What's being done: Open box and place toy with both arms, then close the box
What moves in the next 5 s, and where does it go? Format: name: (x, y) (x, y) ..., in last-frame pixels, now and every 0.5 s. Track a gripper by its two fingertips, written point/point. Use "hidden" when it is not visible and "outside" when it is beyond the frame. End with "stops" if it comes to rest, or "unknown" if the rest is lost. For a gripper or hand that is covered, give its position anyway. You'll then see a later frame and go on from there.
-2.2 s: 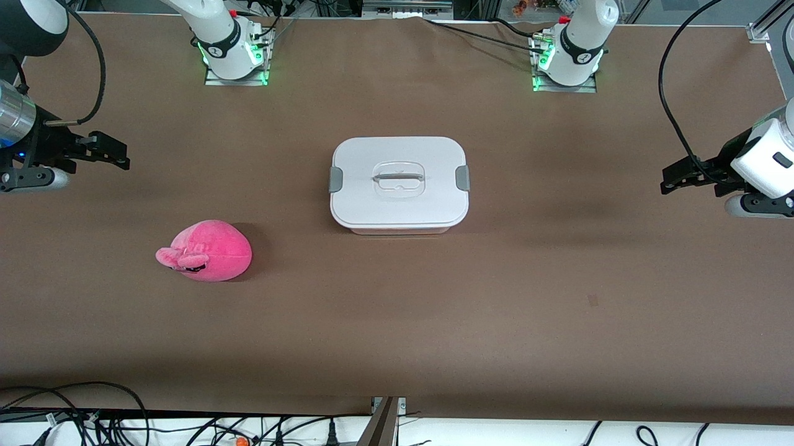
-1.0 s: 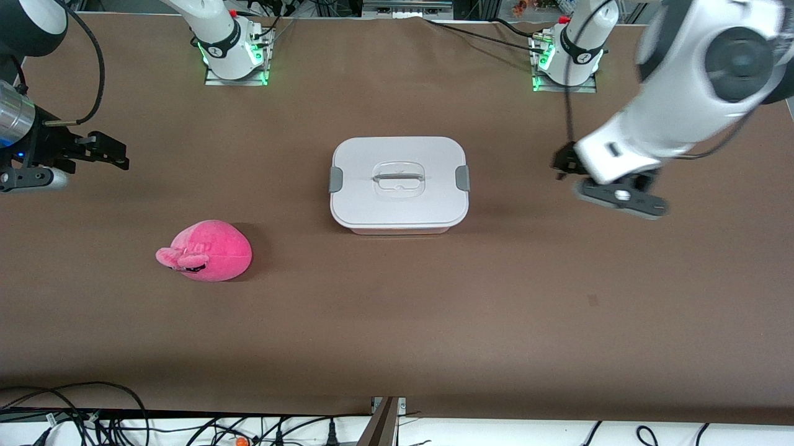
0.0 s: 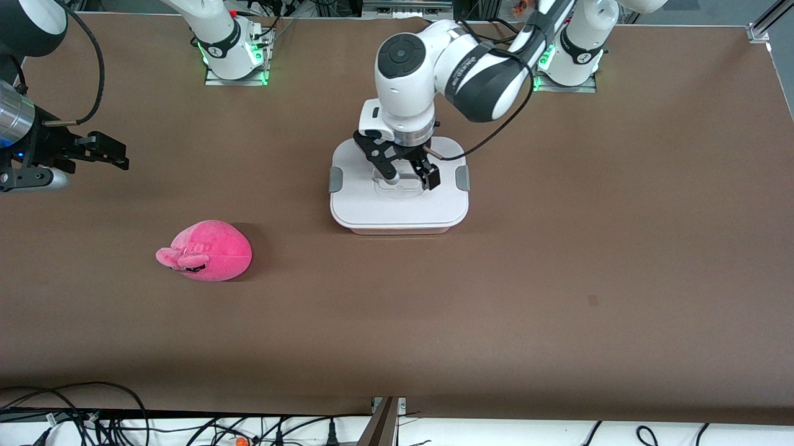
white box lid with grey clips: (399, 182) (399, 182) (399, 182) (399, 182) (399, 182) (418, 179) (463, 178) (579, 203) (666, 214) (689, 217) (690, 217)
robot's left gripper: (403, 158)/(426, 186) (405, 165)/(416, 196) (407, 166)/(414, 198) (401, 168)/(406, 198) (400, 178)/(402, 186) (407, 169)/(408, 171) (462, 167)/(463, 169) (582, 191)/(583, 195) (677, 205)/(678, 209) (699, 211)/(700, 214) (699, 212)/(699, 215)
robot's right gripper: (75, 168)/(124, 165) (75, 168)/(124, 165) (75, 168)/(124, 165) (75, 168)/(124, 165) (74, 168)/(123, 165) (79, 169)/(128, 166) (103, 186)/(149, 182) (139, 223)/(180, 218) (165, 239)/(202, 236) (181, 244)/(202, 242) (191, 247)/(195, 246)

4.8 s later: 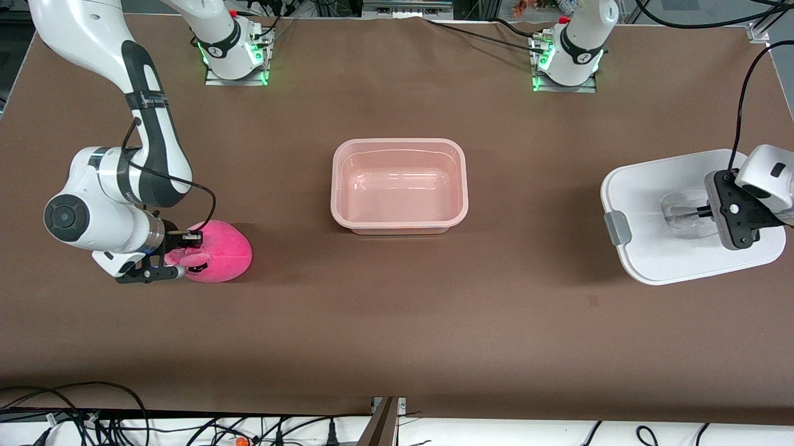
white box lid with grey clips: (693, 217) (685, 218) (682, 218) (684, 218) (686, 218) (686, 218) (685, 217) (681, 216) (671, 214) (661, 212) (649, 210)
pink plush toy: (211, 251) (216, 254) (246, 222) (290, 206) (330, 188) (351, 180) (367, 184) (381, 188) (392, 191) (404, 194) (411, 196)
robot's left gripper: (704, 211)/(705, 215) (695, 212)/(696, 215) (693, 212)/(693, 216) (694, 212)/(695, 216) (697, 212)/(697, 215) (696, 212)/(697, 215) (696, 211)/(697, 214) (695, 207)/(695, 210) (691, 205)/(692, 209) (671, 205)/(672, 209) (660, 205)/(660, 208)
robot's right gripper: (189, 245)/(196, 244) (194, 248)/(198, 248) (221, 218)/(224, 216) (285, 189)/(287, 186) (331, 174)/(331, 171) (354, 169)/(354, 166) (371, 180)/(372, 177) (379, 176)/(379, 173) (393, 189)/(396, 176) (408, 198)/(420, 172) (392, 202)/(411, 175)

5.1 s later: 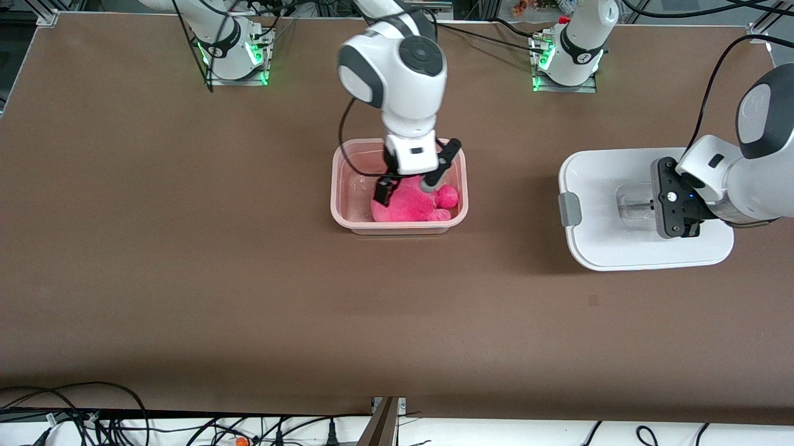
white box lid with grey clips: (646, 209) (593, 200) (500, 195) (452, 188) (403, 181) (402, 181) stops
robot's left gripper: (657, 204)/(657, 207) (609, 195)/(609, 199) (505, 187)/(506, 191) (426, 175)/(426, 177) (406, 174)/(406, 176) (403, 177)/(404, 179) (400, 176)/(400, 179) (400, 174)/(400, 184) (430, 184)/(441, 219) (501, 219)/(525, 255) (605, 244)/(648, 278)
robot's right gripper: (383, 205)/(404, 177) (272, 209)/(311, 182) (173, 198)/(221, 178) (102, 158)/(150, 144) (69, 146)/(117, 137) (73, 136)/(124, 130) (66, 137)/(118, 131) (71, 147)/(122, 141) stops

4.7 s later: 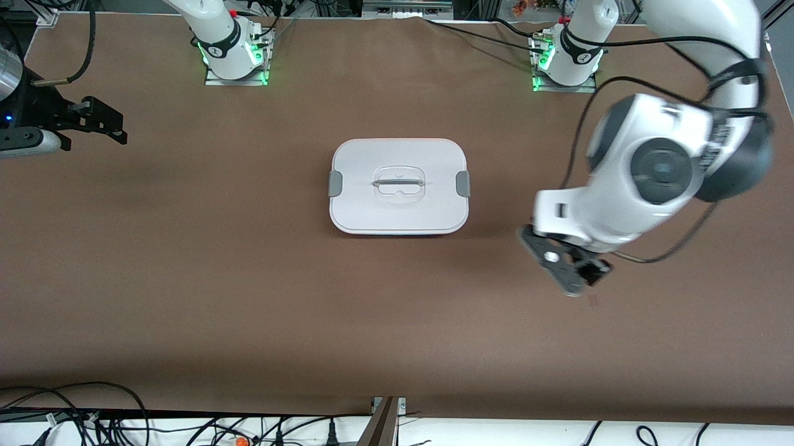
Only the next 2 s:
robot's left gripper: (544, 238)/(576, 273) (643, 231)/(692, 262) (675, 194)/(728, 208) (680, 187)/(734, 196) (682, 187)/(734, 191)

